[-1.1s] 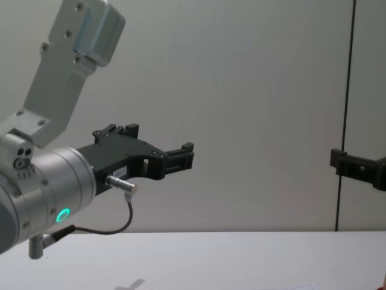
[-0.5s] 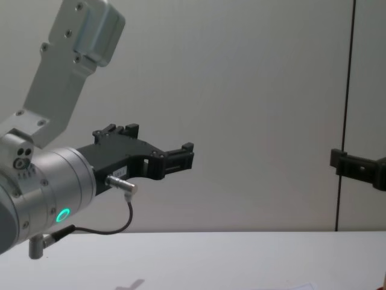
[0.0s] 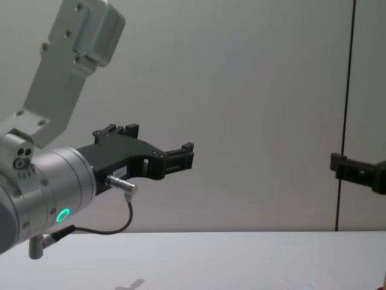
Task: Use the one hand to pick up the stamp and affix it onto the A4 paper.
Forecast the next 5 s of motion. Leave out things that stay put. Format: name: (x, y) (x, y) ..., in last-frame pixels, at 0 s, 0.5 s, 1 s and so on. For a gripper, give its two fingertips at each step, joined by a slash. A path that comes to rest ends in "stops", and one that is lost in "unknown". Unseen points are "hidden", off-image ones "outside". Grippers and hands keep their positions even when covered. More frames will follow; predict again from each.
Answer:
wooden stamp: (385, 285) (385, 285) (385, 285) (385, 285) (385, 285) (385, 285) hidden hidden (385, 273) (348, 226) (316, 247)
right gripper: (334, 161)/(385, 146) (349, 194)/(385, 177) (366, 232)/(385, 212) (367, 264)/(385, 243) (373, 278)/(385, 257) outside outside outside outside (347, 219)/(363, 213) (313, 240)/(330, 233)

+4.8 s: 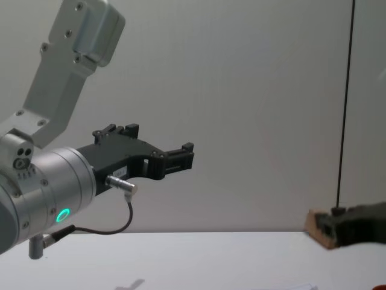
wooden stamp: (322, 229) (306, 274) (294, 284) (288, 289) (290, 289) (293, 289) (315, 214) (351, 196) (384, 234) (385, 269) hidden
right gripper: (319, 221)/(336, 214) (303, 268)/(321, 260) (292, 282)/(309, 279) (288, 289)/(305, 289) (293, 289)/(311, 289) (299, 289)/(317, 289) (313, 217)/(333, 214) (346, 200)/(367, 196) (379, 229)/(385, 224) outside (378, 269)/(385, 256)

